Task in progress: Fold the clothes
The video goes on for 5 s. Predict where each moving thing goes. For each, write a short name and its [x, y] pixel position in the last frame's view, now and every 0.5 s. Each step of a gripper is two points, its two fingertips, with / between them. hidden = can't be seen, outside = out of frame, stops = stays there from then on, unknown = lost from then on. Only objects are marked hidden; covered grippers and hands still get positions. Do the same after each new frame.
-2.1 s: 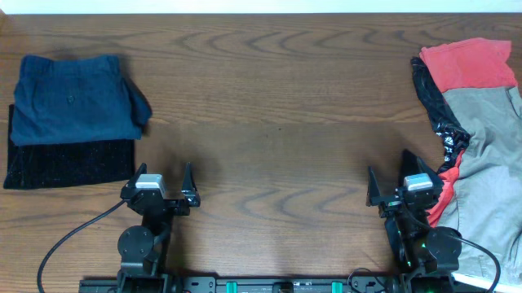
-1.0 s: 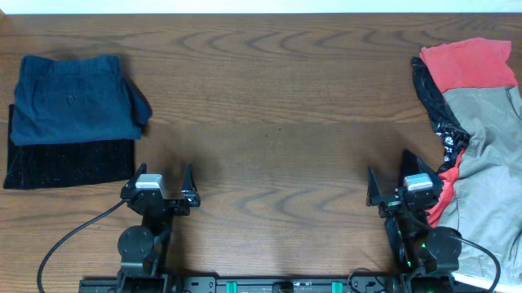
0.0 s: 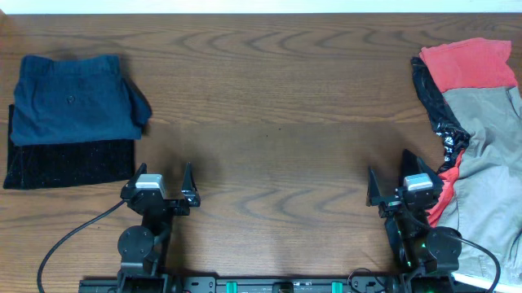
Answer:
khaki shorts: [485, 179] [485, 179] [485, 179] [485, 179] [485, 179] [485, 179] [487, 174] [450, 164] [393, 154] [357, 151] [349, 149]
red garment: [467, 155] [467, 155] [467, 155] [467, 155] [467, 155] [467, 155] [467, 155] [462, 155] [454, 155] [446, 157] [445, 158]
black patterned garment: [429, 167] [429, 167] [429, 167] [429, 167] [429, 167] [429, 167] [429, 167] [420, 167] [404, 167] [395, 168] [394, 168]
robot's left gripper: [148, 165]/[189, 166] [148, 165]/[189, 166] [153, 172]/[193, 171] [150, 168]/[191, 164] [151, 167]/[192, 163] [151, 167]/[192, 163] [151, 167]/[192, 163] [151, 167]/[192, 163] [151, 167]/[192, 163] [151, 167]/[192, 163] [168, 166]/[206, 161]
robot's right gripper: [370, 168]/[415, 159] [370, 168]/[415, 159] [379, 173]/[423, 173] [396, 175]/[443, 180] [431, 181]/[464, 195] [460, 209]/[475, 218] [474, 199]/[474, 199] [427, 118]/[427, 118] [336, 105]/[336, 105] [279, 114]/[303, 93] [338, 143]/[378, 139]

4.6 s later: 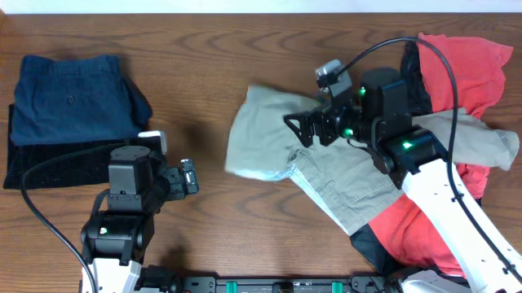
khaki shorts: [351, 151] [348, 148] [347, 147] [349, 145] [342, 129] [297, 99] [283, 95] [278, 97] [274, 99] stops
red garment: [445, 158] [445, 158] [445, 158] [445, 158] [442, 158] [440, 158] [448, 156] [459, 153] [468, 152] [471, 157] [473, 158]
black patterned garment: [394, 168] [394, 168] [394, 168] [394, 168] [391, 168] [388, 168] [401, 166] [418, 163] [433, 163] [434, 169] [435, 170]
robot's left gripper: [152, 167]/[193, 163] [175, 166]/[211, 160] [209, 159]/[238, 148] [237, 142]/[239, 141] [264, 48]/[265, 48] outside [204, 9]/[205, 9] [204, 27]/[204, 27] [205, 46]/[206, 46] stops
robot's right gripper: [287, 118]/[318, 99] [347, 148]/[388, 146] [362, 167]/[404, 171] [363, 168]/[405, 173] [363, 167]/[405, 173] [368, 166]/[402, 170] [364, 173]/[364, 173] [390, 181]/[390, 181] [472, 210]/[472, 211] [420, 124]/[420, 124] [425, 112]/[426, 112]

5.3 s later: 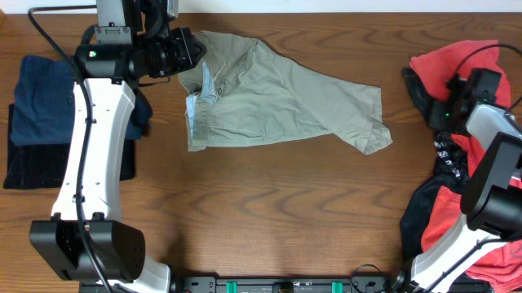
khaki shorts: [274, 99] [275, 101] [275, 102] [272, 110] [295, 155] [302, 171] [307, 173] [303, 181] [301, 183] [324, 158] [353, 125]
red garment: [475, 158] [484, 168] stops
black patterned garment: [436, 171] [449, 184] stops
robot's left gripper: [203, 50]/[204, 49] [204, 62]/[204, 62] [195, 70]/[196, 69] [196, 87]/[196, 87] [203, 121]/[204, 120] [233, 133]/[233, 133] [264, 169]/[265, 169] [262, 172]/[262, 172] [259, 170]/[260, 171] [255, 145]/[256, 146] [254, 76]/[255, 77]
robot's right gripper: [442, 121]/[442, 121] [455, 122]/[465, 130] [364, 112]/[383, 117] [361, 146]/[361, 146] [394, 191]/[394, 191] [374, 127]/[396, 131] [306, 108]/[327, 100] [272, 125]/[279, 119] [269, 139]/[272, 134] [288, 144]/[288, 144] [386, 100]/[386, 100]

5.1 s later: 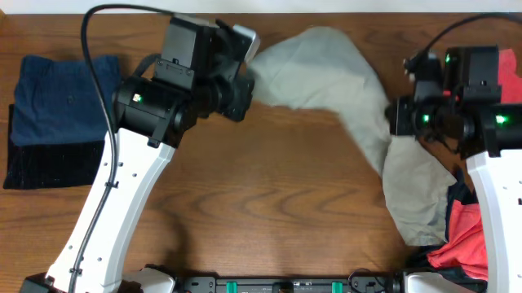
khaki shorts: [359, 118] [333, 143] [318, 159] [318, 157] [319, 155] [319, 155] [318, 156] [325, 117] [324, 103] [298, 123] [288, 122]
robot's left gripper: [246, 88]/[247, 88] [204, 130]/[205, 130] [200, 135]/[202, 135] [201, 134]/[202, 134] [201, 133]/[202, 133] [201, 133]/[203, 133] [202, 126]/[203, 126] [182, 95]/[183, 95] [135, 91]/[137, 91] [166, 66]/[167, 66] [176, 17]/[184, 17]
robot's right gripper: [384, 115]/[388, 114] [360, 131]/[383, 127] [334, 110]/[356, 106] [324, 118]/[345, 114] [329, 107]/[354, 102] [329, 107]/[352, 103] [355, 112]/[355, 112] [426, 76]/[426, 76] [494, 94]/[494, 94] [466, 80]/[466, 80] [404, 31]/[428, 34]

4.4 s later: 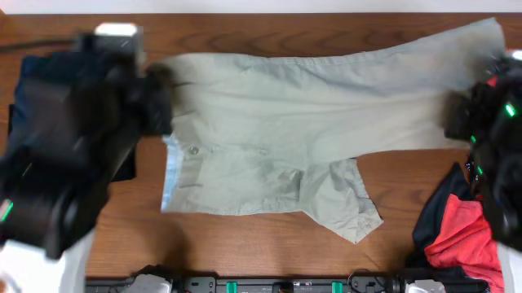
khaki shorts: [300, 124] [290, 122] [280, 121] [277, 120] [277, 120] [277, 120] [277, 120] [277, 120] [284, 116] stops
robot's left gripper: [153, 76]/[154, 76] [186, 25]/[188, 25] [147, 61]/[187, 57] [159, 114]/[199, 109] [169, 140]/[206, 134] [174, 146]/[211, 141] [176, 145]/[212, 139] [178, 145]/[212, 140] [184, 149]/[214, 145] [185, 150]/[215, 146] [178, 150]/[209, 144]
robot's right gripper: [478, 86]/[478, 86] [422, 41]/[427, 42] [378, 71]/[420, 73] [362, 148]/[394, 151] [351, 180]/[375, 182] [345, 192]/[365, 194] [347, 196]/[366, 201] [351, 188]/[351, 188] [367, 166]/[367, 166] [393, 131]/[406, 135] [393, 157]/[419, 168]

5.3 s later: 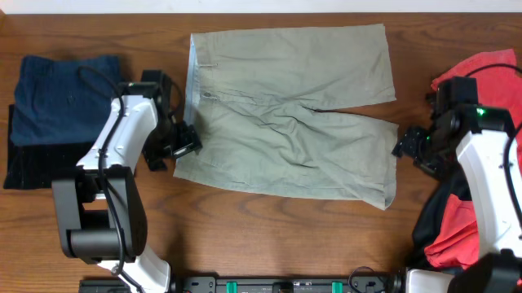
khaki shorts: [288, 114] [288, 114] [288, 114] [285, 120] [281, 124] stops
robot's left gripper: [169, 166]/[197, 153] [172, 180]/[196, 164] [183, 168]/[187, 164] [183, 170]/[184, 169] [174, 156]/[175, 156] stops
robot's right gripper: [395, 154]/[423, 170] [374, 185]/[397, 205] [367, 197]/[387, 219] [366, 182]/[384, 200] [370, 189]/[384, 198] [374, 163]/[386, 170] [378, 160]/[378, 160] [401, 99]/[405, 101] [371, 158]/[401, 180] [363, 195]/[396, 220] [359, 195]/[383, 216]

